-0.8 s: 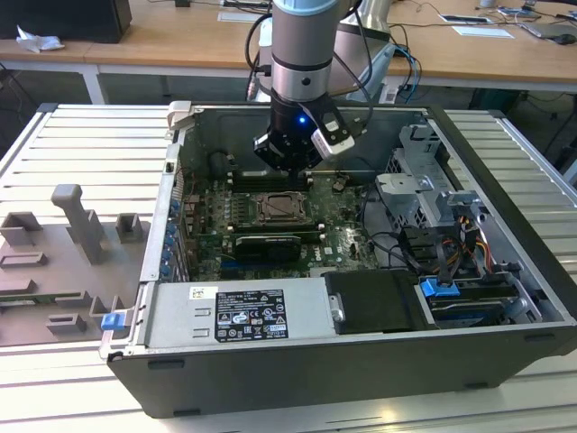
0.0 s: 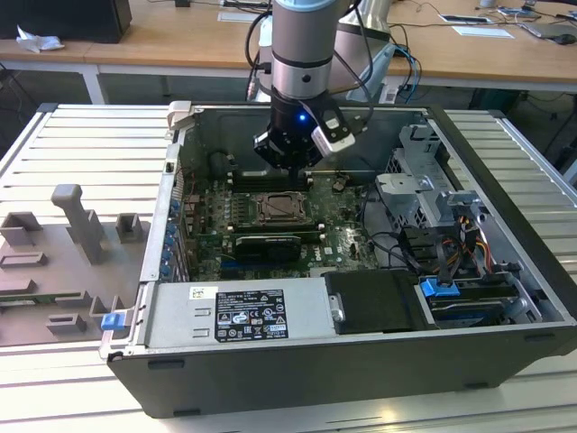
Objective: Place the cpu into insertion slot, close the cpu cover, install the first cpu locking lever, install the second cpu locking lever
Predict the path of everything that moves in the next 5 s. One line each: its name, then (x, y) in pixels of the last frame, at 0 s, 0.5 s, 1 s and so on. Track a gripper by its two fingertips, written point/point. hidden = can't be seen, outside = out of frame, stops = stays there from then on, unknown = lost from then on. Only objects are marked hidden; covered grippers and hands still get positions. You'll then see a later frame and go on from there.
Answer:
metal CPU locking lever: (298, 207) (298, 207) (298, 207) (298, 207) (298, 207) (294, 209) (289, 211) (286, 214) (283, 216) stops
gripper: (292, 184)/(292, 184) (292, 186)/(292, 186) (292, 191)/(292, 191) (293, 192)/(293, 192) (292, 200)/(292, 200) (292, 208)/(292, 208) (282, 211)/(281, 211) (273, 214)/(273, 214) (271, 218)/(271, 218) (269, 218)/(269, 218) (266, 218)/(266, 218)

